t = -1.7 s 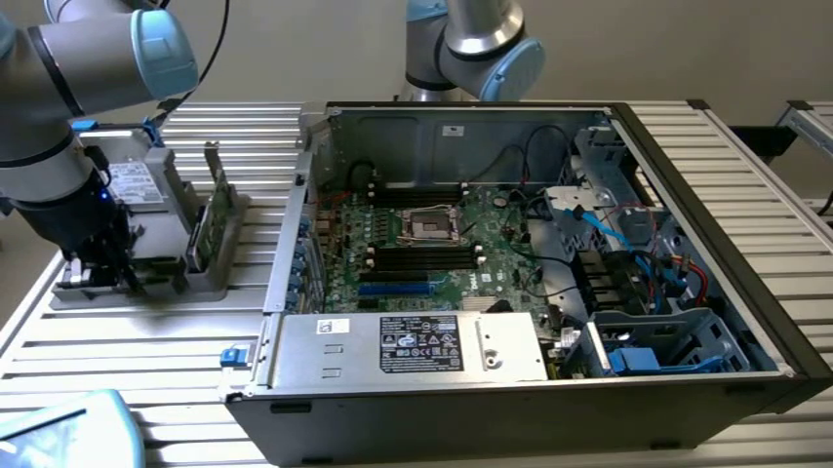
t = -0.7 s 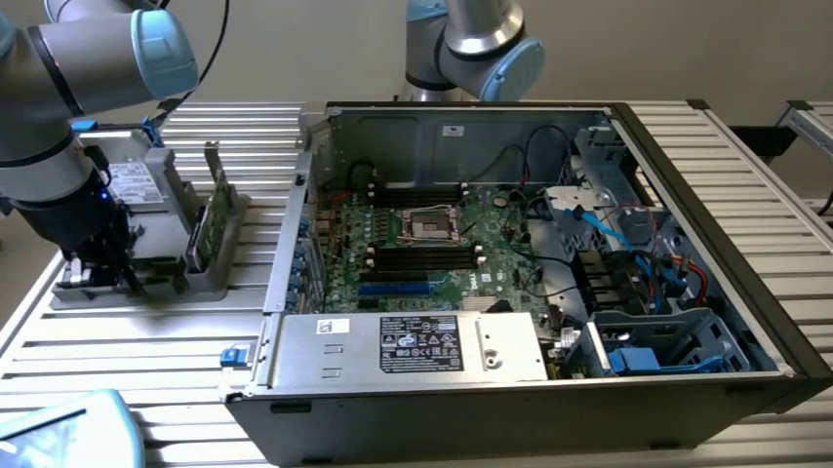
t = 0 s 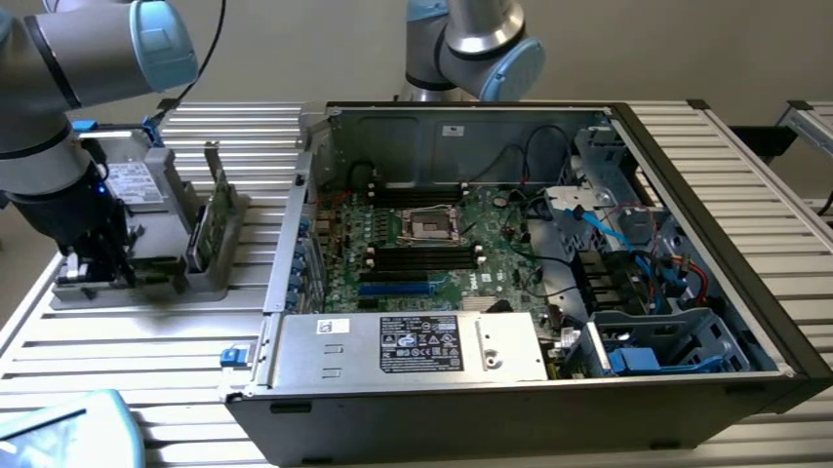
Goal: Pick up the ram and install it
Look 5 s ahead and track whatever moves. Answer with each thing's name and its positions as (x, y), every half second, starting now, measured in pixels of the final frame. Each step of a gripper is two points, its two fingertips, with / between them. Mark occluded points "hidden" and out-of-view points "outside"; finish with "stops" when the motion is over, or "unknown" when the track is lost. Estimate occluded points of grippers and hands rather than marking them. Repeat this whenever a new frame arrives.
green RAM stick: (112, 281) (110, 278) (106, 275) (100, 270) (95, 264) (88, 255) (87, 243) (89, 235) (91, 226) (92, 216) (94, 202)
gripper: (123, 282)/(122, 284) (120, 279)/(119, 282) (117, 276)/(116, 279) (113, 272)/(112, 274) (107, 265)/(106, 268) (100, 256)/(99, 258) (100, 247)/(99, 249) (102, 238)/(101, 240) (105, 227)/(104, 230) (108, 217)/(107, 219) (111, 203)/(110, 206)

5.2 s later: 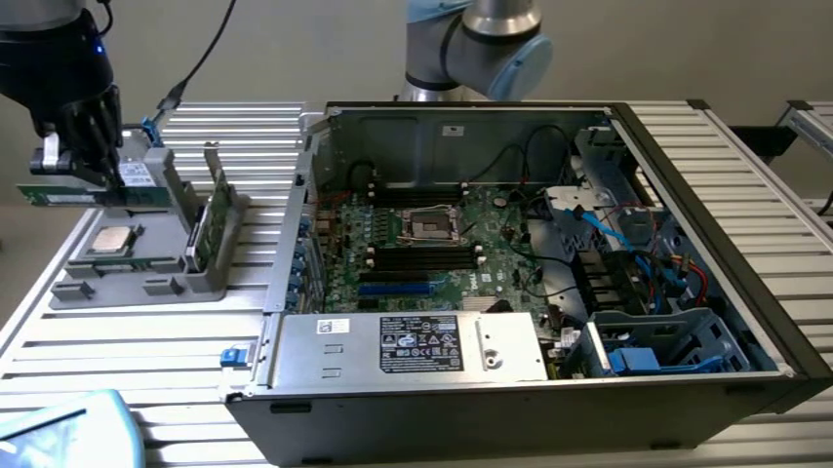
green RAM stick: (95, 196) (102, 183) (109, 172) (118, 164) (127, 156) (139, 148) (162, 144) (189, 143) (216, 143) (242, 143) (269, 143)
gripper: (113, 198)/(111, 200) (119, 184)/(117, 187) (128, 173)/(127, 176) (137, 164)/(136, 167) (147, 157)/(146, 160) (159, 150)/(158, 153) (180, 145)/(179, 148) (205, 144)/(204, 146) (232, 144)/(231, 146) (258, 143)/(258, 146) (285, 143)/(285, 145)

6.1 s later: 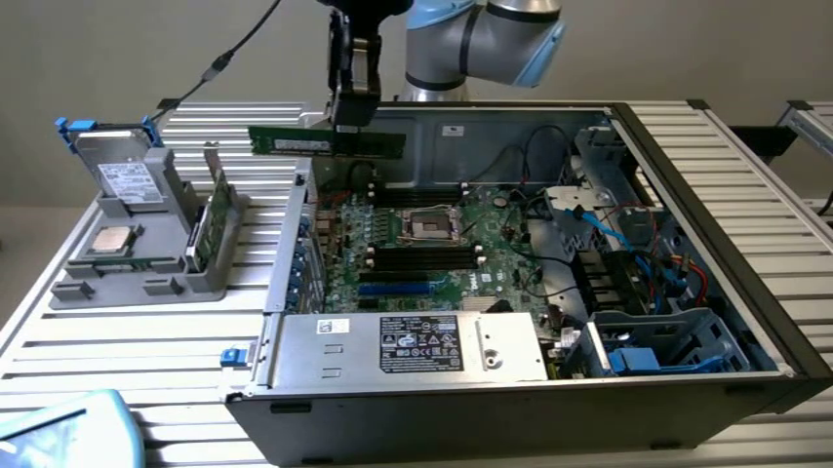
green RAM stick: (327, 143) (351, 145) (377, 148) (401, 153) (420, 159) (428, 164) (433, 169) (438, 174) (439, 178) (438, 183) (437, 187)
gripper: (340, 143)/(340, 145) (363, 144)/(364, 147) (389, 147)/(390, 150) (415, 153)/(415, 155) (437, 159)/(438, 162) (449, 166)/(450, 169) (455, 172)/(456, 175) (453, 175)/(454, 177) (451, 178)/(452, 181) (450, 182)/(451, 185) (449, 187)/(449, 189)

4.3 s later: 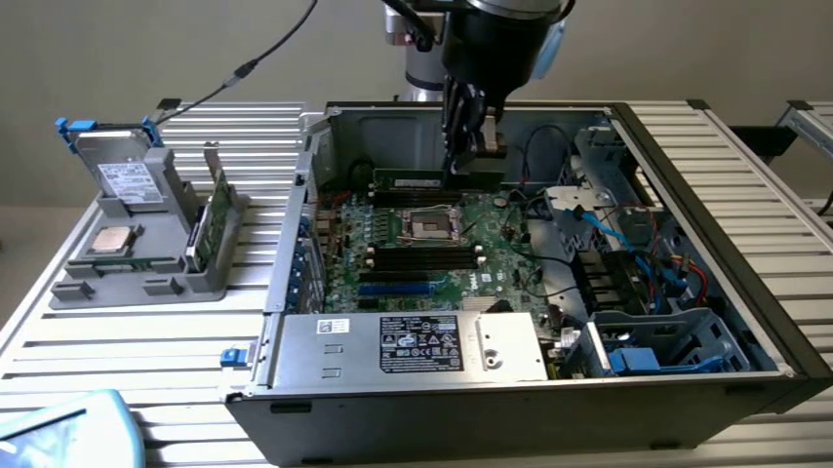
green RAM stick: (439, 181) (438, 185) (437, 190) (436, 194) (435, 199) (433, 204) (432, 208) (432, 213) (431, 217) (430, 221) (429, 225)
gripper: (451, 181)/(451, 183) (449, 185)/(450, 188) (448, 190)/(449, 192) (446, 195)/(447, 197) (445, 200)/(446, 202) (444, 204)/(445, 207) (443, 209)/(444, 211) (442, 213)/(443, 216) (441, 217)/(442, 220) (441, 222)/(441, 224) (440, 226)/(440, 228)

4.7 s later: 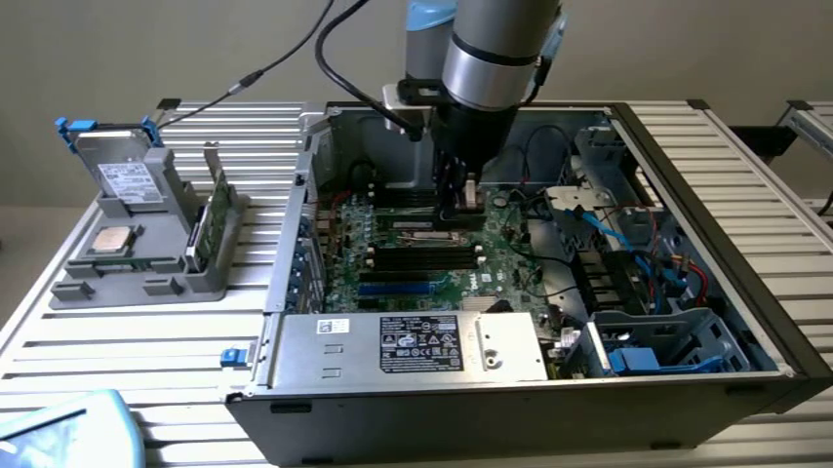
green RAM stick: (429, 222) (428, 227) (428, 232) (427, 237) (426, 241) (426, 241) (426, 241) (426, 242) stops
gripper: (440, 223)/(441, 226) (439, 227)/(440, 230) (438, 232)/(439, 234) (438, 237)/(438, 239) (437, 240)/(438, 243) (437, 240)/(438, 243) (437, 241)/(437, 243) (437, 242)/(437, 244) (436, 245)/(436, 247) stops

